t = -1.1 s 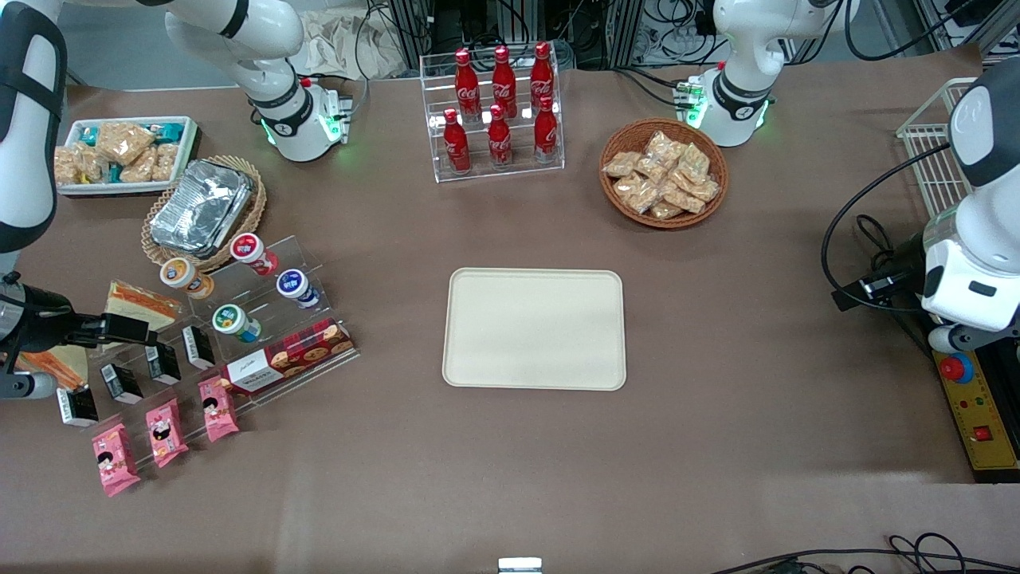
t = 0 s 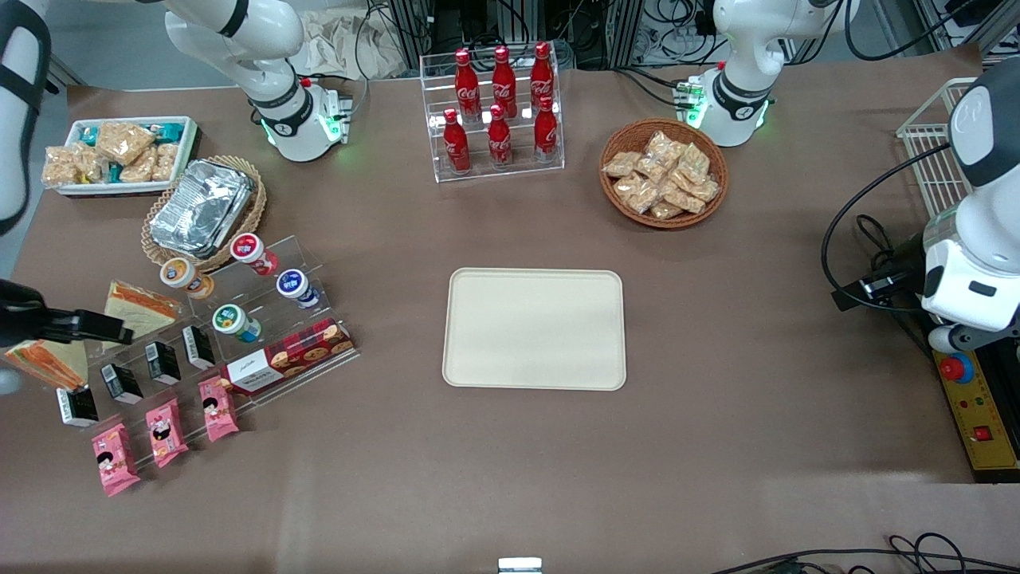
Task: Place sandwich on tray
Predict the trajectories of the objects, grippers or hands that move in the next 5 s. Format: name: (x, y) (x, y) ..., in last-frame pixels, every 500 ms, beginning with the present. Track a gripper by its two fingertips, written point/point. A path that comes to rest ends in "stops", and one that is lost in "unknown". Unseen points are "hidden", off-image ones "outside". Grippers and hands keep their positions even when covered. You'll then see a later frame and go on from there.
triangular wrapped sandwich: (53, 352) (53, 352) (53, 352) (53, 352) (53, 352) (53, 352) (54, 353) (56, 354) (59, 355) (159, 360) (307, 356)
gripper: (73, 336)/(128, 338) (8, 318)/(68, 311) outside/(54, 314) outside/(41, 331) outside/(28, 344) outside/(50, 341) (15, 367)/(63, 341) (43, 354)/(63, 343) (40, 358)/(51, 350) (125, 366)/(136, 355) (305, 345)/(312, 333)

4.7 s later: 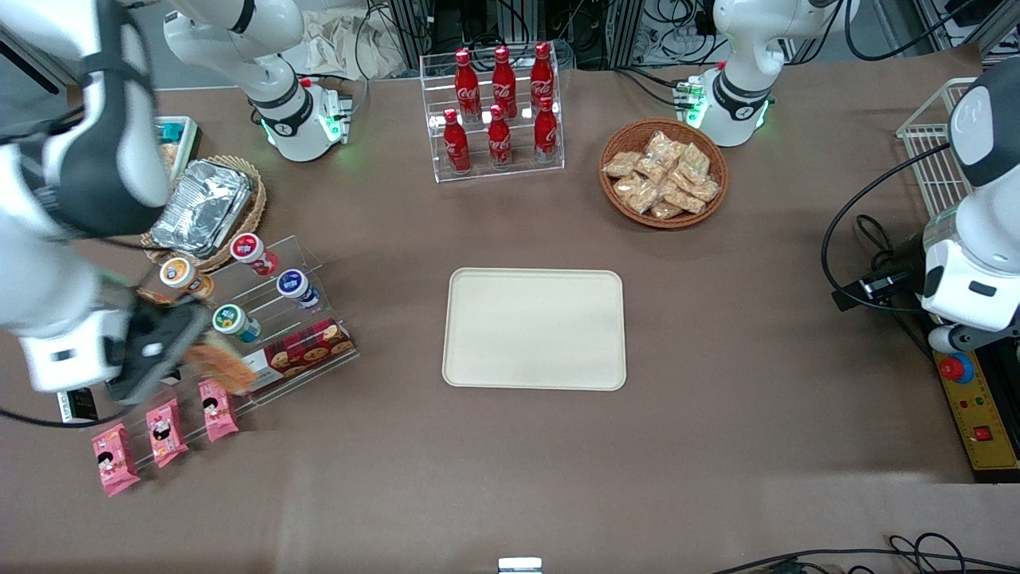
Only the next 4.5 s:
triangular wrapped sandwich: (218, 362) (375, 352) (477, 338) (484, 347) (491, 356) (499, 365) stops
gripper: (200, 361)/(209, 349) (360, 350)/(367, 338) (473, 334)/(476, 323) (520, 335)/(521, 325) (497, 365)/(499, 354) (501, 375)/(508, 339) (440, 398)/(461, 353) (266, 396)/(308, 354) (138, 352)/(193, 325) (136, 323)/(192, 312)

